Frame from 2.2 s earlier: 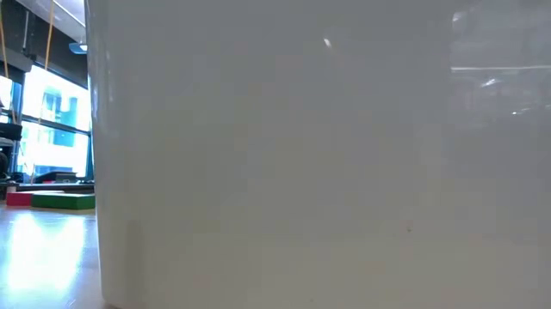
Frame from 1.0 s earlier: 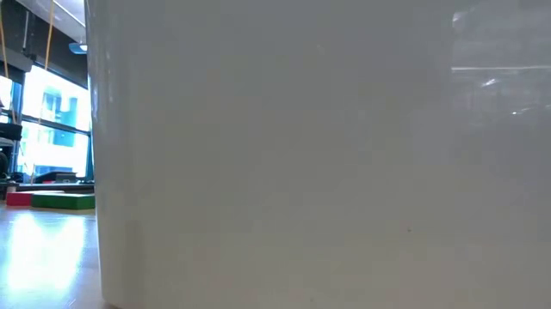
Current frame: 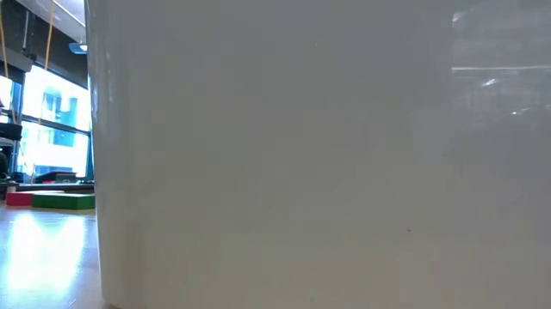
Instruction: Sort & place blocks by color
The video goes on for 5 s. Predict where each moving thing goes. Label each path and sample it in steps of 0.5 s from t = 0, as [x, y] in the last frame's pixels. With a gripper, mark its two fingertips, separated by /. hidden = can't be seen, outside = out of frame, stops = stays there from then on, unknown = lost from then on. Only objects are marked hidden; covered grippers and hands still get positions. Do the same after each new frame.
black gripper: outside outside outside outside outside [114, 171]/[151, 173] [118, 193]/[151, 193] [120, 204]/[143, 203] outside outside outside

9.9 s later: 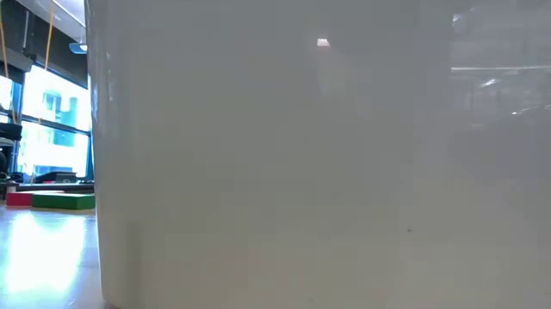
black gripper: outside outside outside [68, 130]/[95, 139] [53, 154]/[86, 160] [36, 184]/[72, 186] [38, 196]/[69, 195] [39, 207]/[65, 204] [93, 180]/[116, 180] outside outside

